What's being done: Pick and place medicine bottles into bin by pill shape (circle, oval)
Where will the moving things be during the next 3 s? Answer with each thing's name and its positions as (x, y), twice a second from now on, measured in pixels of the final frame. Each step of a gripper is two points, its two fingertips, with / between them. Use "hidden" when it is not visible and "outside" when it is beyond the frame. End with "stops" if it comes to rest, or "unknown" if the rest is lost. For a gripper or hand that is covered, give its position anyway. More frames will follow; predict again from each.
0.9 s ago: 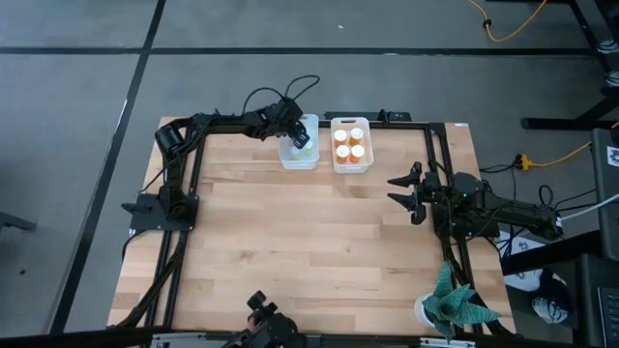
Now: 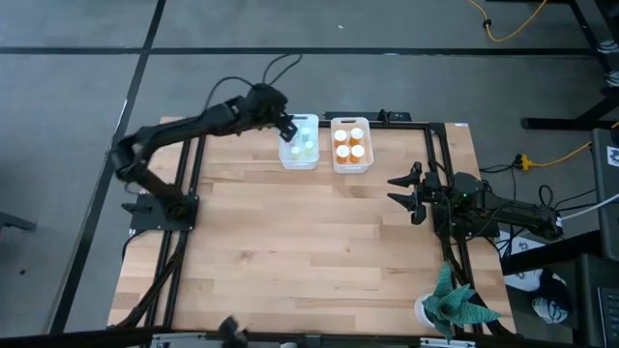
robot's left gripper: (288, 109)/(295, 116) (265, 157)/(268, 166) (252, 167)/(254, 177) stops

